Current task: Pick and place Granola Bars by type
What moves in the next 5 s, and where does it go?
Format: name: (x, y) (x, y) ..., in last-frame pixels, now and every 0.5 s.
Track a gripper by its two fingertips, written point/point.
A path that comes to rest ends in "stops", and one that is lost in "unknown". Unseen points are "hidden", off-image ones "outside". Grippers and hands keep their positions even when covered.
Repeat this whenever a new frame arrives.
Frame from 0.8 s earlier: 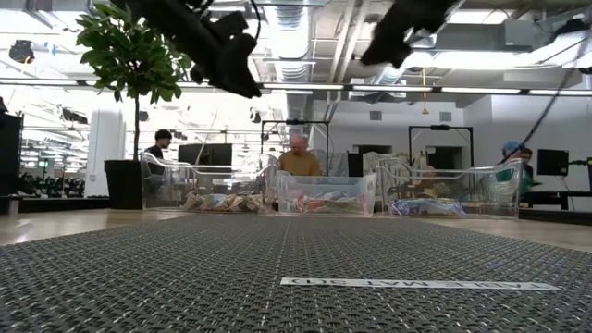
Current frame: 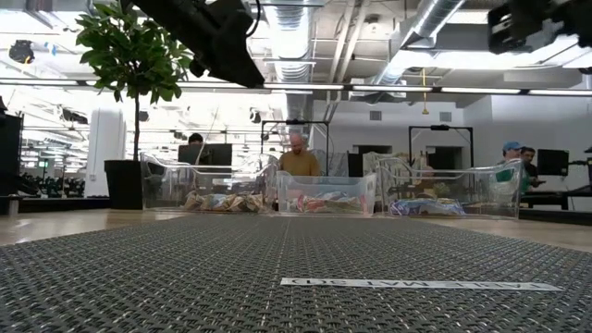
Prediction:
robot's left gripper: (257, 86)/(264, 83) (257, 86)/(264, 83) (253, 91)/(260, 89) (251, 88)/(258, 86) (248, 66)/(254, 61) (231, 90)/(232, 83) (175, 101)/(168, 92) (153, 91)/(142, 82) (154, 75)/(141, 67) (158, 80)/(148, 73) (161, 85)/(152, 80)
robot's right gripper: outside outside outside/(553, 17) (583, 30)/(519, 49) (539, 55)/(494, 66) stops

